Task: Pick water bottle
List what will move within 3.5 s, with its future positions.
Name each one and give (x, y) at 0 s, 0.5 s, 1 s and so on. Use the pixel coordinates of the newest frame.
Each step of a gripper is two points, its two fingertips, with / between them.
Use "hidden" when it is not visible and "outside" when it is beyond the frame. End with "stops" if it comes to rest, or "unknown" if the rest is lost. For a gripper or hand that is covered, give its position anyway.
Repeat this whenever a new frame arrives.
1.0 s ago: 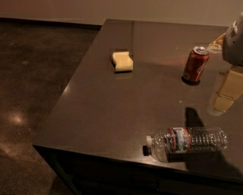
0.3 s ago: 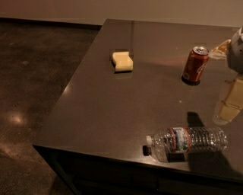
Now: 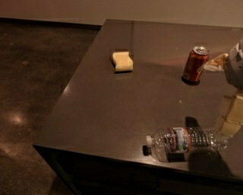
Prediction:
clear plastic water bottle: (188, 140) (188, 140) (188, 140) (186, 138) (182, 131) (186, 117) (189, 104) (191, 96)
robot gripper: (203, 67)/(219, 137) (190, 85)/(209, 156) (181, 95)/(201, 164) (178, 101)/(195, 159) (178, 115)/(185, 145) (182, 103)/(188, 130) (185, 91)/(191, 115) (188, 83)/(193, 105)

